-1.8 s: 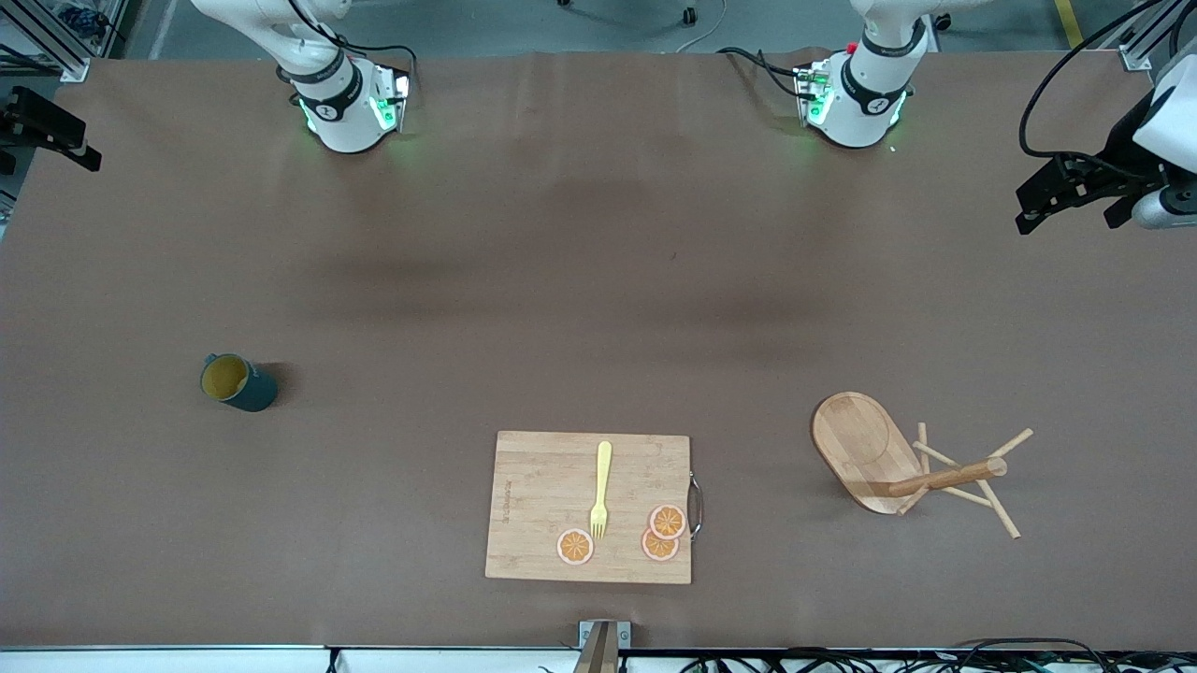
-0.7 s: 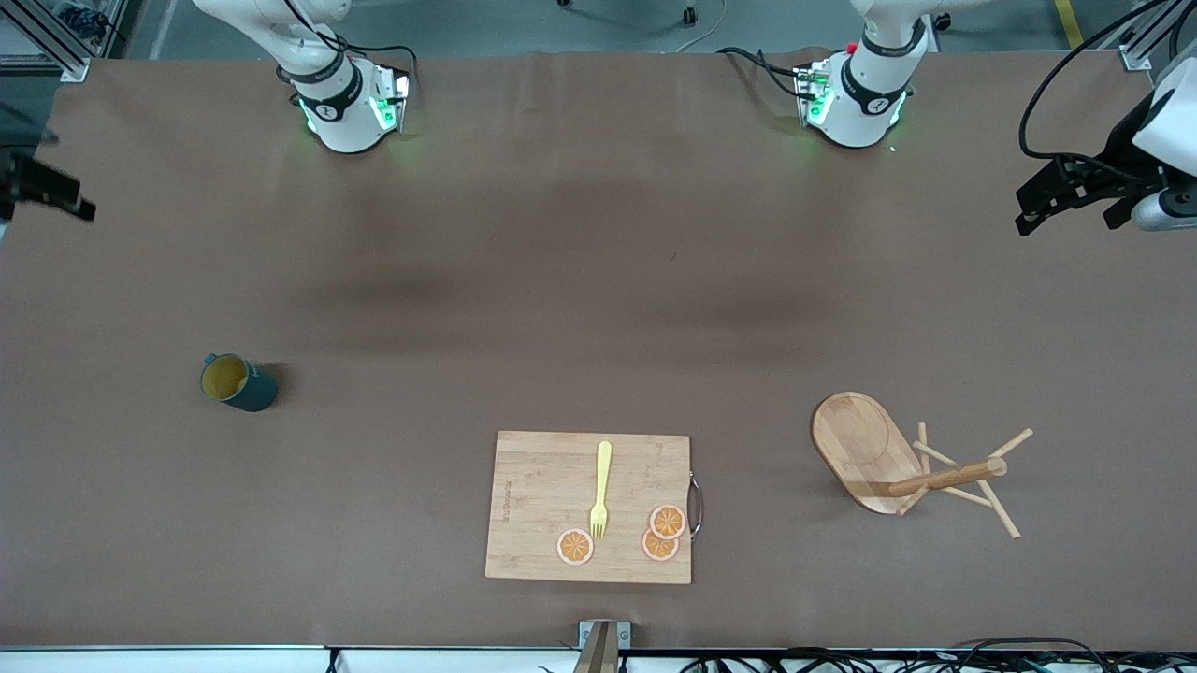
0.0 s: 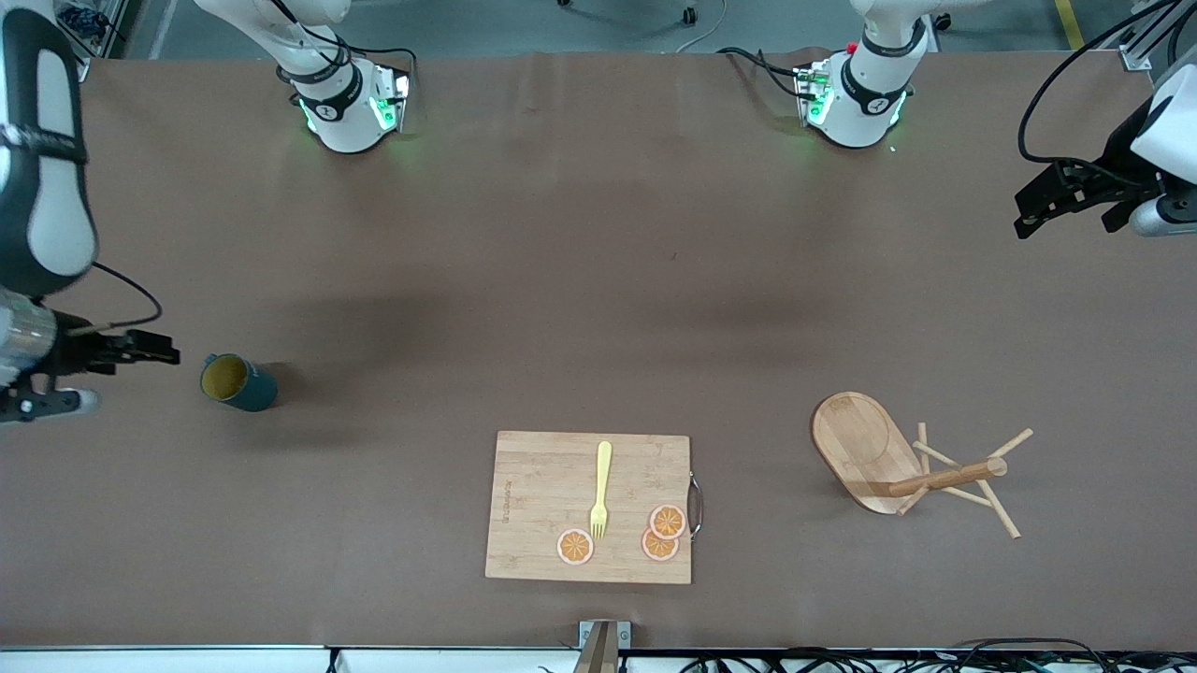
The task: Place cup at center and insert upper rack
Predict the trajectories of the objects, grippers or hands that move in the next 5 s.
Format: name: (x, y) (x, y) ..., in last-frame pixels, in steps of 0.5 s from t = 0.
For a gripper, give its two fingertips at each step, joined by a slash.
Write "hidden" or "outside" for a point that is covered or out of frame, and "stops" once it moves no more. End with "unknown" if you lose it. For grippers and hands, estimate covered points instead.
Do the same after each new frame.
dark teal mug: (239, 381) (239, 381) (239, 381) (247, 380) (280, 374) (370, 354) (491, 323) (607, 294) (621, 297) stops
robot's left gripper: (1022, 232)/(1103, 226) (1023, 235)/(1103, 229) (1025, 239)/(1106, 232) (1026, 241)/(1106, 235) (1026, 242)/(1107, 235) (1028, 242)/(1108, 235) (1033, 241)/(1114, 234) (1037, 242)/(1119, 235) (1035, 245)/(1116, 238) (1034, 245)/(1115, 238) (1019, 258)/(1099, 253)
robot's right gripper: (114, 367)/(174, 358) (160, 385)/(214, 374) (173, 383)/(221, 376) (202, 387)/(230, 382) (237, 384)/(239, 383) (350, 368)/(352, 367) (514, 320)/(517, 320) (582, 292)/(584, 291) (600, 303)/(602, 303) (589, 310)/(616, 306) (536, 319)/(591, 310)

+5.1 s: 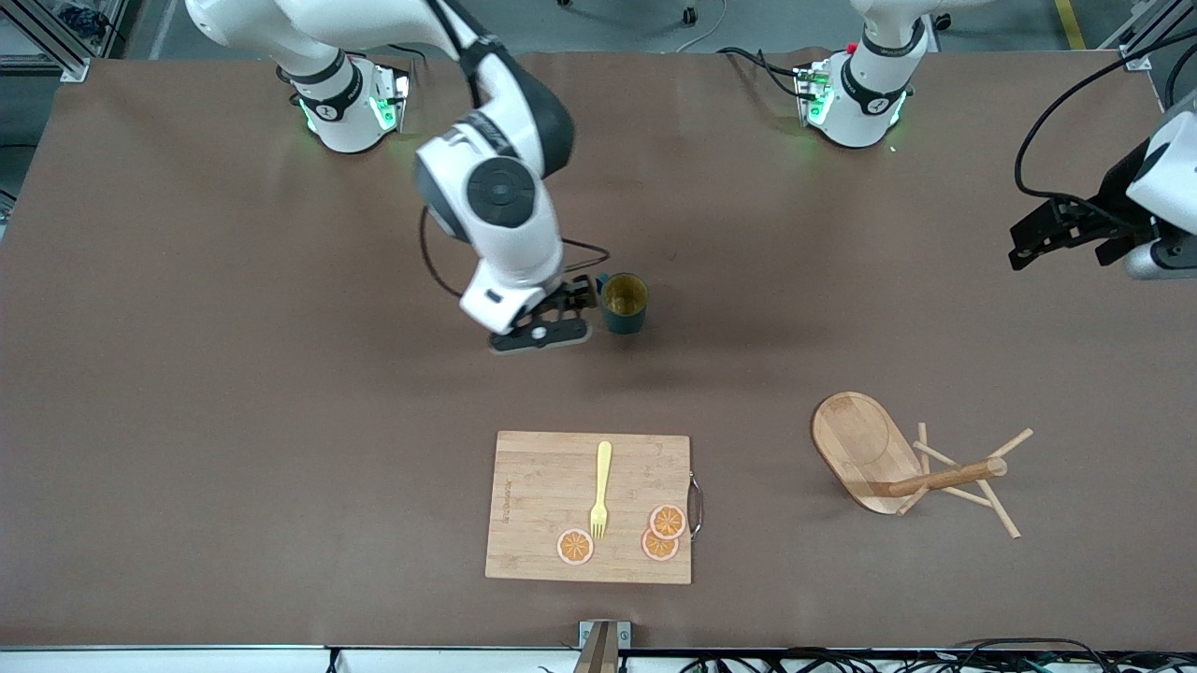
robot's left gripper: (1016, 264)/(1096, 259) (946, 297)/(1022, 298) (877, 292)/(950, 284) (817, 279)/(887, 263) (786, 274)/(854, 254) (741, 264)/(805, 238) (700, 257)/(760, 226) (669, 254)/(721, 218) (631, 241)/(675, 201) (605, 240)/(643, 202) (596, 246)/(628, 208)
robot's right gripper: (519, 323)/(576, 314) (361, 356)/(423, 336) (180, 350)/(247, 337) (93, 336)/(165, 331) (81, 331)/(156, 325) (89, 306)/(162, 300) (73, 257)/(148, 250) (45, 220)/(124, 214) (23, 192)/(106, 186) (33, 191)/(114, 184) (41, 192)/(120, 185)

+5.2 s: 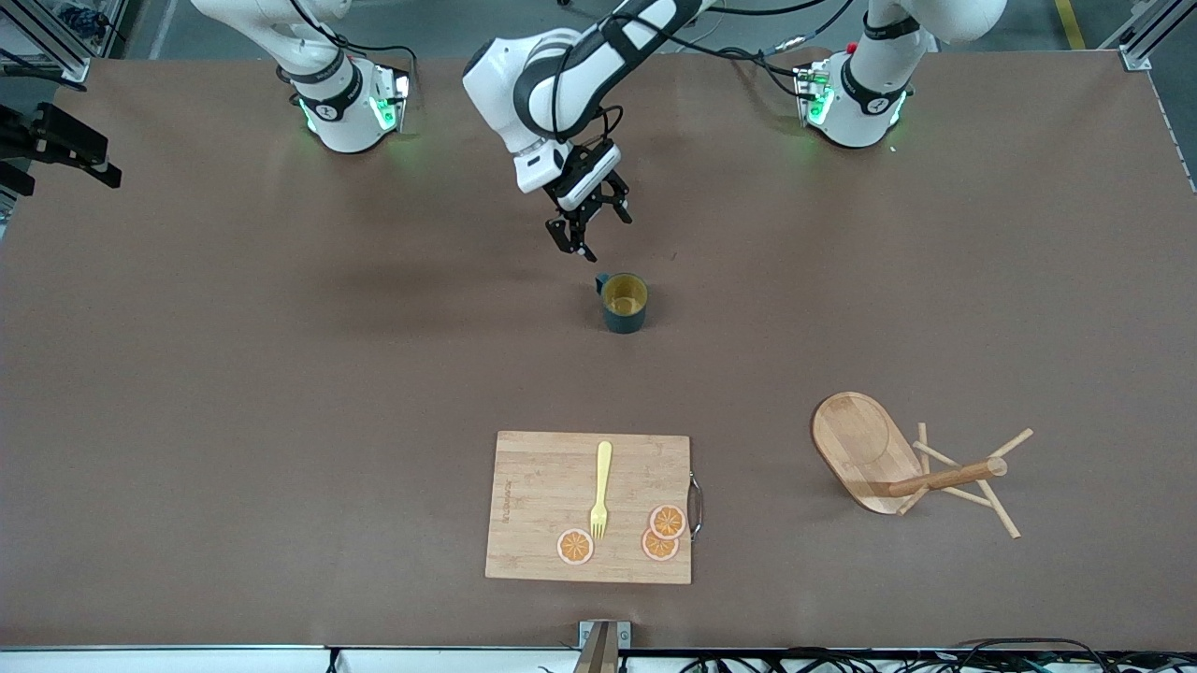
dark teal mug: (623, 303) (623, 303) (623, 303) (623, 303) (625, 306) (626, 308) (626, 315) (637, 333) (680, 362) (754, 401) (774, 425)
robot's left gripper: (594, 259)/(627, 223) (586, 281)/(621, 249) (586, 290)/(618, 264) (592, 290)/(610, 275) (599, 300)/(616, 284) (602, 298)/(614, 288) (601, 302)/(609, 295) (608, 320)/(616, 311) (656, 345)/(663, 335) (737, 387)/(744, 375) (756, 411)/(759, 397)

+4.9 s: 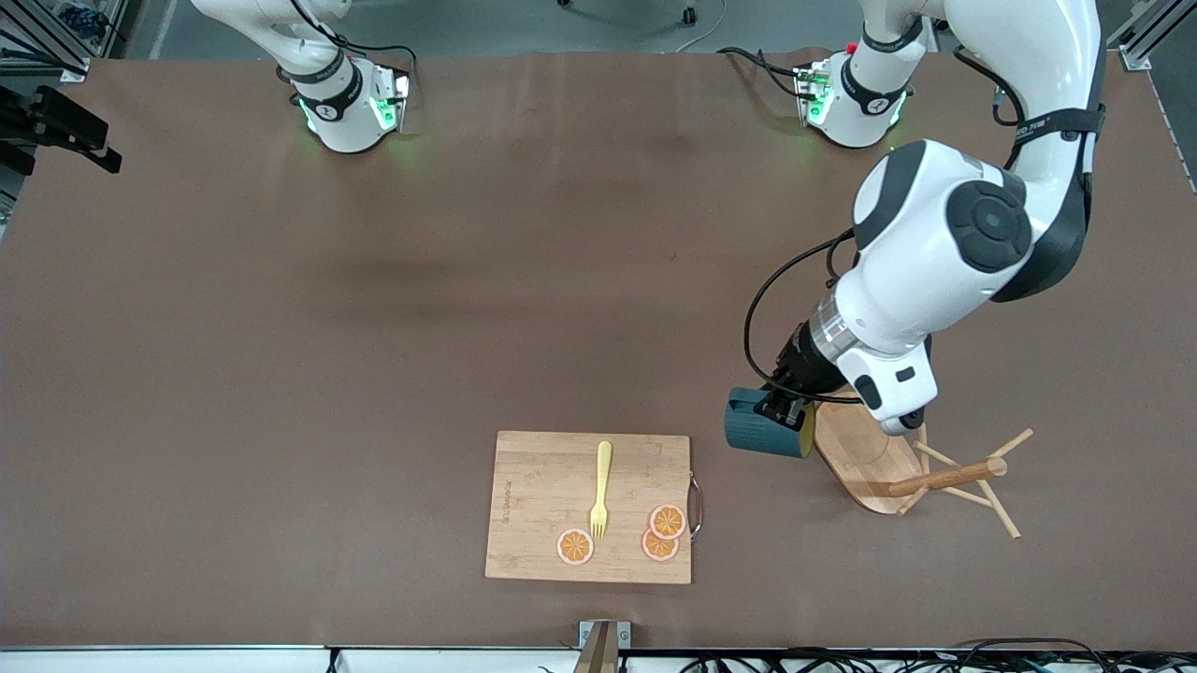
dark teal mug: (769, 423) (805, 440) (831, 436) (848, 413) (863, 422) (883, 432) (903, 440) (922, 449) stops
robot's left gripper: (760, 411)/(763, 398) (801, 432)/(800, 416) (850, 439)/(847, 422) (866, 409)/(866, 394) (881, 419)/(880, 404) (911, 428)/(909, 413) (932, 437)/(929, 423) (949, 444)/(946, 430) (954, 447)/(950, 431) (965, 467)/(953, 413) (968, 442)/(966, 384)

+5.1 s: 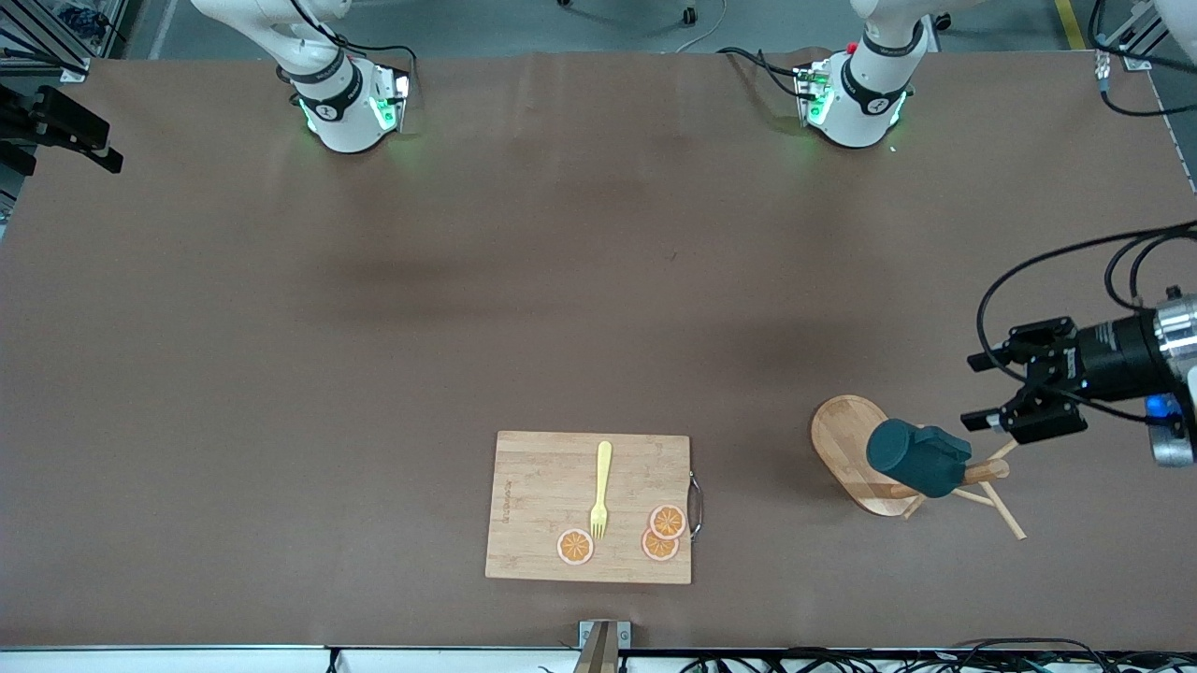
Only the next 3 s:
robot's left gripper: (967, 420)/(972, 365) (1001, 311)/(1058, 280) (1074, 213)/(1149, 193) (1054, 211)/(1126, 195) (988, 210)/(1060, 202) (1000, 194)/(1077, 192) unknown

